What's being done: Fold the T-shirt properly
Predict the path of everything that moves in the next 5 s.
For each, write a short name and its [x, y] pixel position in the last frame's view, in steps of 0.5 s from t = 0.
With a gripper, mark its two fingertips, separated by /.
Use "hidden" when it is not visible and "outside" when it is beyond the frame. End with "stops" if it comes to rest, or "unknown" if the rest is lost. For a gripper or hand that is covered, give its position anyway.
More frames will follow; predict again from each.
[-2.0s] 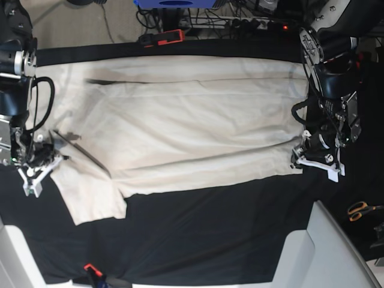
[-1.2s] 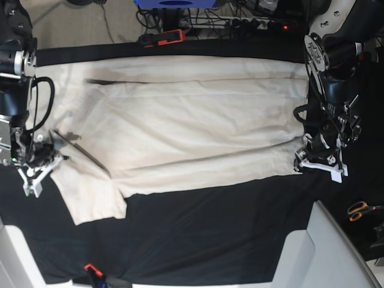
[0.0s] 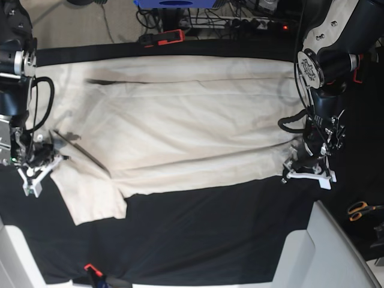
robot's left gripper: [293, 170]/[287, 176] [282, 178]/[281, 179] [290, 190]/[289, 190] [296, 196]/[296, 196] [301, 193]/[301, 194] [302, 198]/[302, 198] [306, 208]/[305, 208] [305, 192]/[304, 193] [313, 175]/[312, 176] [310, 168]/[309, 168] [305, 150]/[304, 150]
robot's right gripper: [53, 166]/[53, 166] [52, 178]/[51, 178] [56, 185]/[56, 185] [47, 199]/[46, 199] [46, 195]/[46, 195] [46, 209]/[45, 210] [49, 212]/[49, 212] [51, 209]/[50, 209] [52, 204]/[52, 205] [51, 189]/[51, 189] [41, 175]/[40, 175]

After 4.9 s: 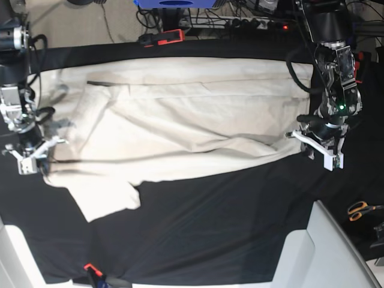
cream T-shirt: [159, 122] [158, 120] [157, 117] [156, 115] [155, 114] [155, 112] [155, 110] stops
robot's left gripper: [306, 154]/[305, 154] [304, 145]/[303, 145] [305, 143]/[304, 143] [307, 141]/[306, 141] [306, 134]/[305, 134] [307, 134]/[306, 134] [310, 128]/[309, 128] [310, 126]/[309, 126] [307, 118]/[306, 118] stops
robot's right gripper: [46, 178]/[46, 178] [48, 169]/[48, 170] [52, 170]/[52, 171] [40, 162]/[40, 162] [47, 152]/[46, 152] [42, 149]/[41, 149] [39, 148]/[38, 148] [37, 141]/[36, 141] [37, 135]/[36, 135] [37, 138]/[36, 139] [39, 138]/[38, 138]

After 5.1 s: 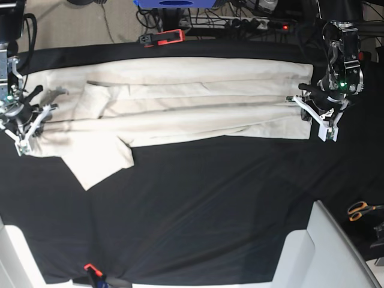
cream T-shirt: [155, 107] [155, 107] [160, 111] [163, 119] [161, 127] [160, 130] [158, 131] [157, 131] [154, 124] [151, 119] [151, 114]
robot's left gripper: [306, 119]/[305, 119] [306, 121]/[305, 121] [312, 154]/[311, 154] [320, 177]/[319, 177] [315, 182]/[314, 182] [298, 187]/[297, 187] [299, 189]/[298, 189] [304, 192]/[303, 192] [301, 184]/[300, 184] [290, 163]/[289, 163] [305, 153]/[304, 152]
robot's right gripper: [39, 138]/[38, 138] [39, 135]/[39, 135] [39, 140]/[38, 140] [33, 179]/[33, 179] [28, 191]/[27, 191] [18, 196]/[17, 196] [18, 191]/[18, 191] [18, 194]/[18, 194] [23, 183]/[22, 183] [27, 168]/[26, 168] [26, 150]/[26, 150]

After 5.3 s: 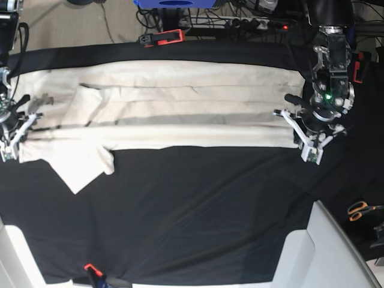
robot's left gripper: [298, 143]/[297, 142] [295, 128]/[294, 128] [293, 124]/[292, 124] [286, 127]/[285, 127] [286, 126]/[285, 126] [286, 126]/[285, 126] [286, 127]/[285, 127] [288, 137]/[287, 137] [293, 133]/[292, 133] [288, 124]/[287, 123] [288, 118]/[287, 118]
robot's right gripper: [22, 144]/[22, 144] [27, 142]/[26, 142] [27, 149]/[9, 149] [63, 193]/[47, 196] [69, 178]/[54, 179] [71, 180]/[70, 180] [59, 200]/[59, 200] [43, 164]/[42, 164] [45, 127]/[44, 128] [46, 110]/[45, 111] [48, 104]/[48, 104]

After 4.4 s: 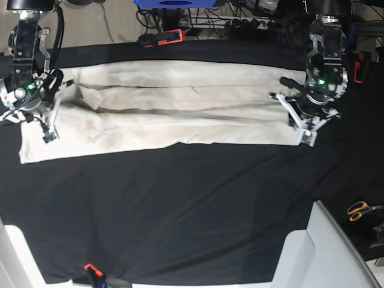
robot's left gripper: [292, 126]/[291, 126] [288, 119]/[287, 119] [287, 117]/[287, 116] [288, 116]/[287, 116] [325, 131]/[311, 130] [332, 118]/[322, 119] [322, 103]/[313, 106] [321, 111]/[312, 113] [302, 109]/[293, 112] [299, 109]/[291, 113] [294, 115]/[292, 116]
robot's right gripper: [46, 113]/[45, 114] [47, 105]/[46, 105] [53, 95]/[52, 95] [56, 92]/[42, 96] [43, 104]/[21, 108] [44, 104]/[21, 108] [46, 104]/[24, 108] [49, 103]/[27, 107] stops

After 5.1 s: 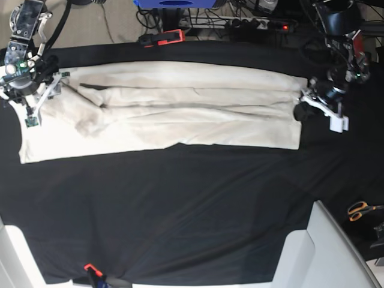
cream T-shirt: [157, 109] [172, 108] [175, 108] [159, 109] [146, 109] [143, 109] [141, 109] stops
robot's left gripper: [298, 118]/[297, 119] [316, 123]/[314, 123] [314, 118]/[312, 117] [235, 117]/[233, 116] [186, 117]/[184, 116] [172, 117]/[170, 115] [164, 116]/[163, 114] [156, 120]/[154, 119] [155, 120]/[153, 119] [136, 115]/[122, 100] [183, 138]/[181, 137]
robot's right gripper: [50, 100]/[27, 104] [57, 99]/[34, 104] stops

